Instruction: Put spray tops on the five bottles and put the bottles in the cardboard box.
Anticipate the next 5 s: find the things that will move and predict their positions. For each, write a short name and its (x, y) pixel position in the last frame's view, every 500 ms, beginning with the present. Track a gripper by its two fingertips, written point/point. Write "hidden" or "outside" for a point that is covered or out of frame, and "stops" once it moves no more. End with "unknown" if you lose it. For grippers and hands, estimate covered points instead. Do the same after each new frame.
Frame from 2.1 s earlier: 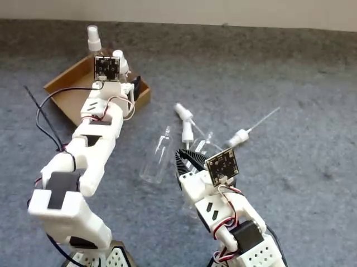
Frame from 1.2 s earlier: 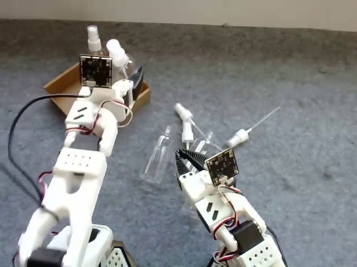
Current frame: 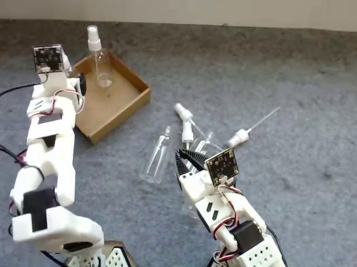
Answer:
clear bottle with spray top: (70, 76) (63, 71) (59, 66) (61, 69) (69, 71) (69, 72) (68, 70) (67, 67) (68, 71) (69, 76) (70, 78)
left gripper: (56, 75)/(82, 73) (52, 73)/(76, 69) (50, 69)/(73, 64) (52, 71)/(76, 68) (58, 71)/(82, 70) (59, 71)/(82, 70) (58, 70)/(81, 67) (58, 69)/(81, 65) (59, 72)/(82, 68) (60, 76)/(84, 72) (61, 77)/(84, 73)

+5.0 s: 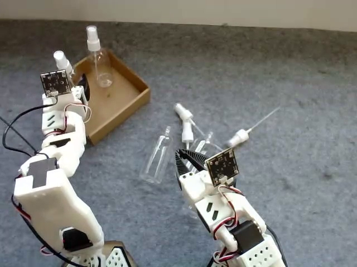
left gripper: (61, 77)/(84, 73) (60, 80)/(87, 76) (59, 85)/(90, 82) (58, 91)/(90, 88) (58, 104)/(94, 102) (73, 126)/(110, 128) (113, 144)/(148, 154) (137, 142)/(168, 155) (144, 149)/(180, 161) (142, 155)/(165, 163) (144, 157)/(165, 166)
right gripper: (176, 151)/(180, 149) (177, 151)/(181, 149) (179, 150)/(182, 148) (181, 149)/(184, 147) (190, 145)/(193, 143) (213, 135)/(217, 134) (230, 130)/(234, 130) stops

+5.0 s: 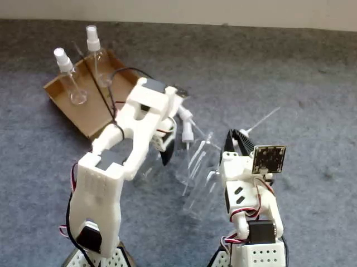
clear plastic bottle: (154, 157) (161, 146) (153, 150) (145, 145) (138, 142) (131, 139) (126, 134) (125, 130) stops
left gripper: (144, 157)/(165, 166) (152, 146)/(174, 156) (142, 150)/(166, 165) (132, 137)/(165, 150) (123, 132)/(159, 141) (114, 130)/(151, 137) (109, 126)/(146, 129) (108, 122)/(146, 123) stops
right gripper: (230, 130)/(234, 130) (230, 130)/(234, 130) (230, 130)/(234, 130) (230, 130)/(234, 130) (229, 130)/(233, 130) (228, 130)/(232, 130) (224, 141)/(229, 140) (219, 127)/(225, 126) (208, 123)/(221, 120) (182, 122)/(200, 118) (180, 130)/(195, 127)

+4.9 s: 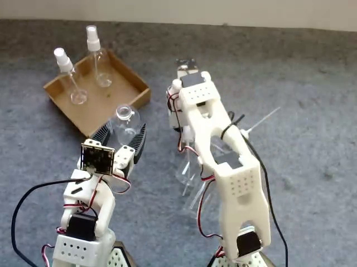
clear plastic bottle: (125, 130) (125, 130) (131, 133) (140, 137) (148, 140) (161, 152) (174, 164) (179, 169) stops
white spray top with tube: (187, 145) (186, 134) (195, 126) (206, 119) (218, 111) (222, 118) (226, 125) (231, 128) (236, 129) (232, 132) (225, 137)
left gripper: (108, 122)/(146, 123) (108, 122)/(146, 123) (116, 125)/(152, 128) (125, 128)/(161, 133) (134, 131)/(169, 139) (148, 142)/(180, 155) (163, 153)/(191, 171) (168, 157)/(196, 178) stops
right gripper: (180, 132)/(195, 130) (179, 121)/(193, 118) (189, 110)/(203, 108) (201, 100)/(216, 98) (214, 90)/(229, 88) (218, 101)/(234, 100) (223, 113)/(239, 112) (229, 119)/(246, 119) (236, 123)/(254, 123) (232, 128)/(252, 128) (224, 134)/(246, 132)

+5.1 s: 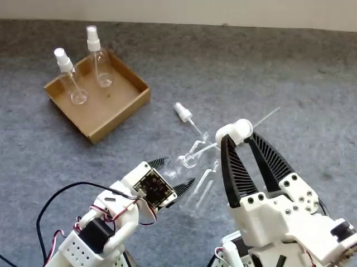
clear plastic bottle: (179, 169) (179, 169) (179, 169) (179, 169) (174, 168) (172, 168) (169, 165) (165, 161) (166, 161) (167, 161) (155, 147)
white spray top with tube: (227, 137) (228, 137) (218, 136) (193, 146) (189, 156) (190, 158) (186, 155) (178, 149) (173, 145) (176, 146) (162, 133)
left gripper: (168, 157)/(195, 178) (168, 157)/(195, 178) (168, 157)/(195, 178) (168, 157)/(195, 178) (167, 156)/(193, 176) (167, 155)/(192, 175) (163, 153)/(189, 172) (157, 149)/(185, 167) (157, 149)/(185, 166) (157, 149)/(185, 166) (143, 136)/(175, 149)
right gripper: (226, 135)/(249, 132) (225, 136)/(248, 131) (215, 132)/(234, 127) (187, 143)/(204, 136) (189, 147)/(211, 134) (213, 132)/(240, 122) (226, 128)/(233, 127) (202, 138)/(206, 136) (185, 137)/(189, 135) (196, 137)/(200, 135) (205, 134)/(209, 132)

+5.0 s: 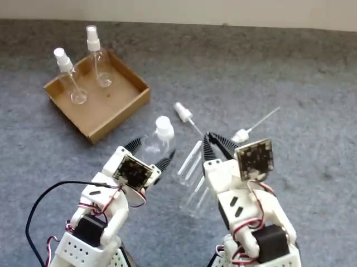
clear plastic bottle: (155, 147) (146, 138) (142, 131) (143, 126) (150, 123) (160, 123) (168, 124) (169, 122) (192, 73) (208, 58) (208, 57)
white spray top with tube: (162, 133) (148, 123) (134, 114) (131, 112) (135, 113) (142, 117) (143, 133) (142, 143) (142, 114) (154, 112) (154, 111)
white spray top with tube: (190, 120) (190, 120) (190, 120) (190, 120) (190, 120) (190, 120) (190, 120) (190, 120) (195, 117) (202, 112) (202, 112)
left gripper: (143, 136)/(175, 149) (134, 130)/(169, 138) (127, 129)/(165, 129) (126, 124)/(165, 123) (130, 123)/(172, 122) (139, 124)/(183, 125) (143, 127)/(186, 129) (143, 127)/(186, 131) (137, 122)/(164, 123) (126, 121)/(152, 119) (124, 121)/(150, 120)
right gripper: (205, 134)/(209, 132) (199, 137)/(203, 135) (197, 137)/(201, 135) (173, 137)/(176, 134) (159, 141)/(163, 137) (153, 147)/(157, 144) (162, 144)/(166, 140) (173, 139)/(178, 136) (181, 139)/(184, 137) (209, 130)/(213, 129) (234, 122)/(238, 121)

